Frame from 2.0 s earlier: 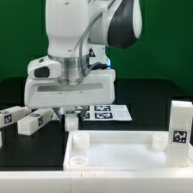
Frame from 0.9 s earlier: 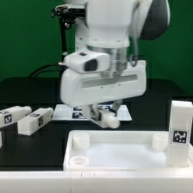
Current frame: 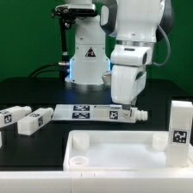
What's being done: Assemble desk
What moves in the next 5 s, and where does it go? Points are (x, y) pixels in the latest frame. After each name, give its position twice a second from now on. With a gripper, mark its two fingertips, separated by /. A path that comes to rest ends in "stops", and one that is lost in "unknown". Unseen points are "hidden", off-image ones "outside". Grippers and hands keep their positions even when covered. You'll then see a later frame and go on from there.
white desk leg: (119, 115) (112, 116) (110, 118) (110, 119) (110, 120) (109, 122) stops
gripper: (127, 116)/(130, 113) (128, 116)/(125, 112) (122, 116)/(116, 113) (123, 117)/(113, 113) (120, 118)/(109, 115) (124, 118)/(103, 111) (127, 108)/(110, 100) (125, 110)/(116, 103) (106, 111)/(120, 106) (103, 110)/(125, 108) (92, 108)/(122, 109)

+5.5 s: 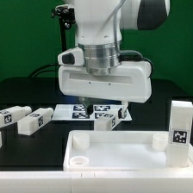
white desk leg: (109, 122) (109, 122) (109, 122) (109, 122) (109, 122) (111, 122) (111, 122) (112, 121) (112, 113) (108, 102) (108, 88)
gripper: (92, 114)/(119, 117) (95, 114)/(120, 118) (99, 106)/(126, 109) (92, 112)/(118, 117) (89, 112)/(113, 117) (101, 120)/(127, 124) (99, 120)/(125, 125) (104, 122)/(119, 125) (102, 106)/(114, 107) (101, 97)/(114, 97) (97, 78)/(113, 77)

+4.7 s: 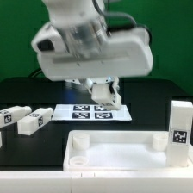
white desk leg: (107, 97) (101, 94) (85, 106) (71, 110) (74, 117) (79, 123) (80, 123) (81, 118) (78, 122) (77, 127) (77, 131)
gripper: (95, 91)/(109, 89) (94, 81)/(110, 80) (69, 89)/(87, 88) (62, 90)/(81, 90) (64, 98)/(83, 99) (72, 104)/(90, 104) (73, 103)/(92, 103) (72, 99)/(90, 99) (70, 102)/(88, 103) (70, 109)/(88, 110) (68, 111)/(91, 112)

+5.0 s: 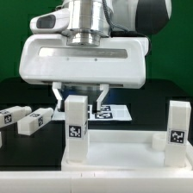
white desk leg: (77, 131) (77, 131) (77, 131) (78, 131) (80, 132) (80, 133) (82, 133) (82, 133) (81, 134) (79, 134) (80, 134)
white desk leg: (178, 135) (178, 135) (178, 135) (178, 135) (182, 134) stops
gripper: (68, 111)/(91, 112) (56, 107)/(97, 108) (65, 114)/(105, 112) (69, 114)/(96, 114) (75, 115)/(87, 117) (77, 115)/(81, 118) (68, 115)/(98, 118) (61, 116)/(103, 114) (72, 115)/(90, 115) (77, 115)/(87, 118) (79, 114)/(80, 119)

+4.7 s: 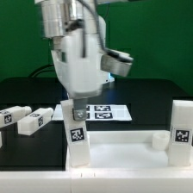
white desk leg: (77, 134) (83, 135) (83, 135) (83, 135) (82, 135) (82, 135) stops
gripper: (77, 115)/(80, 119) (78, 114)/(88, 120) (71, 114)/(104, 118) (61, 117)/(102, 116) (72, 116)/(89, 117) (82, 114)/(85, 119) (82, 114)/(84, 118) (73, 114)/(101, 120) (61, 117)/(103, 116) (73, 116)/(90, 117) (78, 113)/(86, 117)

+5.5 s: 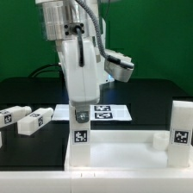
white desk leg: (80, 135) (80, 135) (81, 135) (81, 135) (81, 135) (81, 135) (81, 135) (81, 135) (81, 135) (80, 134) (77, 132)
white desk top: (130, 152) (131, 152) (131, 152) (131, 152) (131, 152) (131, 152) (131, 152) (131, 152) (131, 152) (130, 152) (126, 150)
white desk leg: (181, 135) (181, 135) (181, 135) (181, 135) (181, 135) (181, 135) (181, 135) (181, 135) (181, 135) (180, 134) (176, 133)
gripper: (80, 114)/(83, 119) (86, 114)/(81, 120) (92, 99)/(83, 108) (93, 96)/(84, 106) (122, 84)/(120, 92) (124, 86)/(123, 94) (126, 109)/(127, 123) (122, 113)/(123, 126) (124, 131)/(126, 146) (127, 134)/(129, 144) (126, 135)/(127, 137)

